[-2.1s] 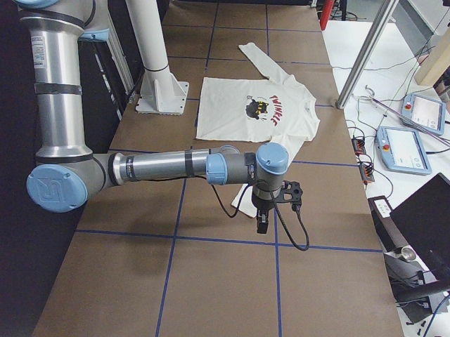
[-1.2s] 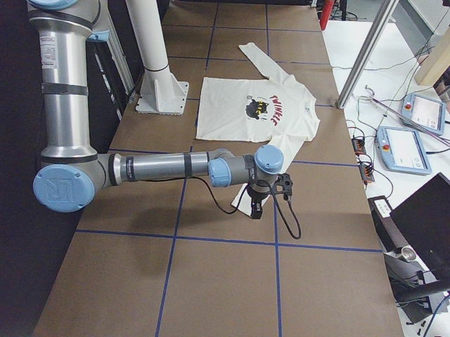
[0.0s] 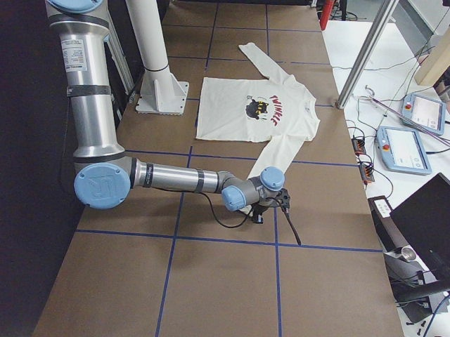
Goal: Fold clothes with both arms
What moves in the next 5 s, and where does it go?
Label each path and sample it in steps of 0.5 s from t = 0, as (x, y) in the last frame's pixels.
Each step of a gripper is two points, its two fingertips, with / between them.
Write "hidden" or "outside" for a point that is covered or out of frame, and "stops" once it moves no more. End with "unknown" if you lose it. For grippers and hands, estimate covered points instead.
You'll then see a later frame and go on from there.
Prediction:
robot's left gripper: outside outside outside outside outside (259, 0)/(256, 4) (254, 26)/(252, 30) (253, 37)/(253, 43) (254, 41)/(254, 45) (252, 43)/(252, 46) (250, 43)/(250, 43)
robot's right gripper: (253, 210)/(254, 220) (258, 199)/(258, 200) (268, 148)/(268, 148) (267, 98)/(267, 99) (259, 74)/(259, 74) (260, 65)/(259, 68) (273, 69)/(268, 82) (278, 104)/(271, 119) (276, 116)/(271, 132) stops

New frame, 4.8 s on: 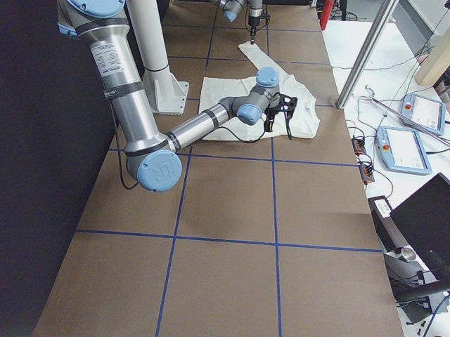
robot's left gripper: (252, 44)/(252, 45) (254, 43)/(254, 43) (263, 80)/(264, 80) (266, 115)/(266, 115) (262, 100)/(263, 102) (254, 65)/(254, 66) (253, 61)/(253, 63) (253, 61)/(253, 63) (253, 62)/(253, 63) (244, 62)/(245, 65) (213, 69)/(215, 74)
robot's right gripper: (276, 114)/(271, 131) (275, 123)/(269, 141) (272, 143)/(267, 163) (267, 148)/(263, 168) (258, 140)/(253, 158) (231, 122)/(224, 137) (208, 124)/(199, 135) (203, 132)/(196, 141) (200, 138)/(199, 139) (200, 131)/(200, 131) (200, 129)/(200, 129)

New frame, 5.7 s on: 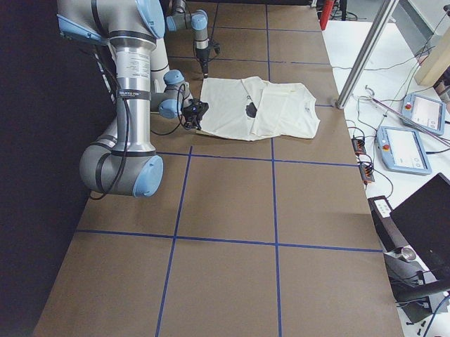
cream long-sleeved shirt: (256, 109) (256, 109) (256, 109) (256, 108) (256, 108) (252, 107) (245, 105) (252, 106) (260, 107) (267, 107) (269, 108)
robot's left gripper: (204, 72)/(206, 78) (204, 74)/(206, 80) (204, 76)/(205, 81) (204, 78)/(205, 81) (205, 77)/(205, 77) (202, 63)/(202, 63) (202, 60)/(202, 60) (228, 62)/(228, 62) (264, 66)/(264, 66) (278, 69)/(278, 69) (282, 73)/(282, 73)
robot's right gripper: (200, 129)/(200, 130) (200, 130)/(200, 130) (200, 130)/(200, 130) (200, 130)/(200, 130) (200, 129)/(200, 130) (188, 121)/(188, 122) (192, 117)/(192, 117) (219, 114)/(218, 115) (259, 117)/(258, 118) (288, 125)/(288, 126) (292, 133)/(292, 134)

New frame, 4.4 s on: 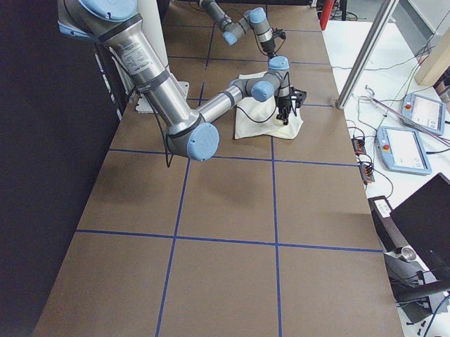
cream long-sleeved shirt: (267, 107) (268, 108) (269, 108) (269, 108) (269, 108) (269, 108) (269, 108) (269, 108) (266, 109) (249, 113) (223, 119)
robot's left gripper: (277, 68)/(277, 69) (282, 72)/(282, 72) (283, 74)/(283, 74) (282, 74)/(283, 75) (282, 74)/(284, 75) (282, 74)/(283, 75) (282, 74)/(283, 75) (282, 74)/(283, 75) (282, 74)/(283, 75) (281, 73)/(282, 74) (268, 73)/(270, 73)
robot's right gripper: (286, 124)/(285, 124) (293, 132)/(292, 133) (291, 139)/(291, 139) (293, 131)/(290, 137) (272, 122)/(266, 130) (253, 129)/(247, 137) (248, 133)/(242, 141) (245, 133)/(239, 140) (240, 134)/(240, 134) (207, 119)/(207, 120) (178, 105)/(173, 111)

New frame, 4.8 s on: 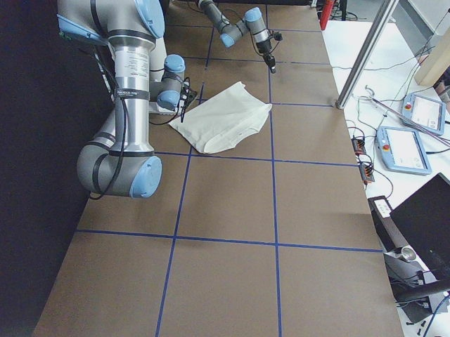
cream long-sleeved shirt: (223, 119) (223, 119) (223, 119) (223, 119) (223, 119) (231, 115) (244, 108) (257, 101) (261, 100) stops
robot's left gripper: (274, 73)/(275, 73) (249, 77)/(251, 78) (234, 86)/(236, 87) (234, 86)/(236, 87) (236, 85)/(238, 87) (240, 85)/(241, 85) (258, 75)/(259, 76) (295, 75)/(296, 76) (295, 73)/(297, 74) (279, 63)/(281, 63) (278, 62)/(280, 62)
robot's right gripper: (178, 108)/(176, 110) (200, 100)/(190, 112) (223, 104)/(211, 117) (224, 103)/(213, 116) (224, 104)/(213, 117) (224, 104)/(213, 117) (224, 104)/(213, 117) (226, 104)/(214, 117) (235, 97)/(225, 109) (232, 97)/(226, 109) (228, 100)/(227, 110)

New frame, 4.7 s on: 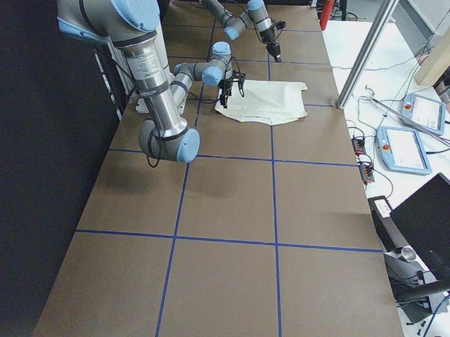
robot's left gripper: (278, 62)/(280, 62) (278, 62)/(280, 62) (278, 62)/(280, 62) (278, 60)/(280, 60) (278, 59)/(279, 59) (277, 59)/(279, 59) (277, 59)/(279, 59) (277, 59)/(279, 59) (277, 59)/(279, 59) (277, 58)/(278, 58) (270, 55)/(272, 54)
robot's right gripper: (230, 97)/(226, 108) (227, 104)/(227, 114) (223, 117)/(224, 126) (221, 110)/(221, 120) (227, 102)/(220, 112) (226, 103)/(219, 110) (225, 105)/(218, 112) (225, 106)/(218, 112) (223, 109)/(220, 111) stops

